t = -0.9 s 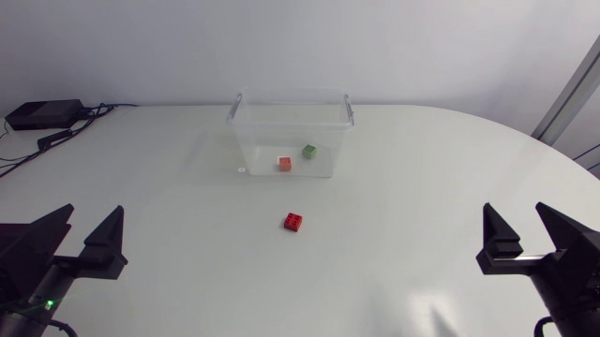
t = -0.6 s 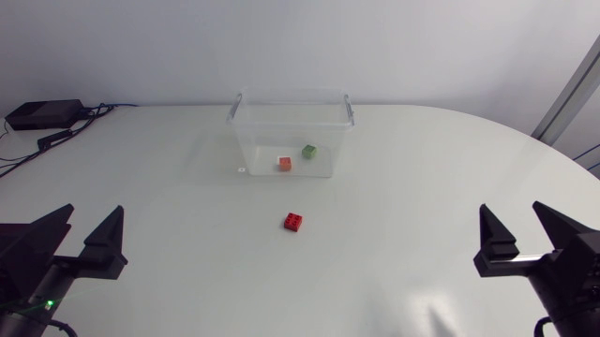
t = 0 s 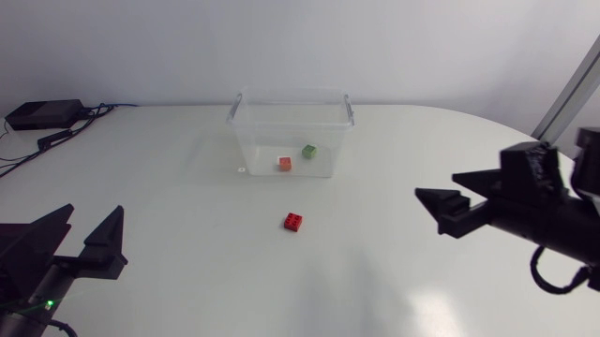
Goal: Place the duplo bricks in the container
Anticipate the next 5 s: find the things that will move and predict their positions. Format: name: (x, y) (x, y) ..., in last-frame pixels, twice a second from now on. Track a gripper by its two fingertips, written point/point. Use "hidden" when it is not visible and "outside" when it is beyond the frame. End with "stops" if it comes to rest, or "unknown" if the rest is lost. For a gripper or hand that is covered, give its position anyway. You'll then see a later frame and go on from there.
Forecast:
red duplo brick: (293, 222) (293, 222) (293, 222) hidden hidden (293, 222) (293, 222) (288, 227) (305, 226) (317, 168) (321, 122)
robot's right gripper: (412, 197)/(451, 183) (326, 232)/(353, 207) (288, 235)/(312, 208) (280, 239)/(303, 215) (282, 237)/(305, 215) (282, 234)/(303, 214) (283, 236)/(305, 217) (279, 238)/(293, 225) (300, 232)/(309, 225) (321, 172)/(332, 166) (312, 99)/(326, 95)

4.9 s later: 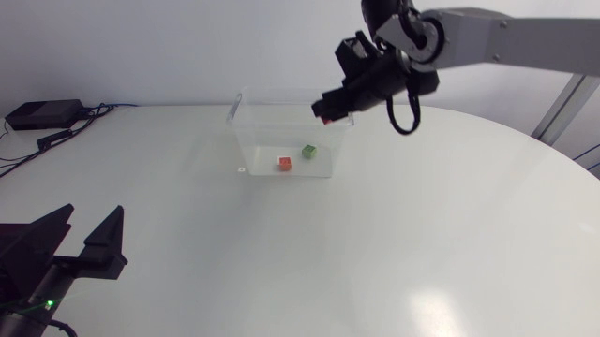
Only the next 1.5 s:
red duplo brick: (327, 115) (296, 151) stops
robot's right gripper: (321, 119)/(333, 115) (324, 122)/(357, 113) (383, 135)/(426, 124) (420, 182)/(464, 173)

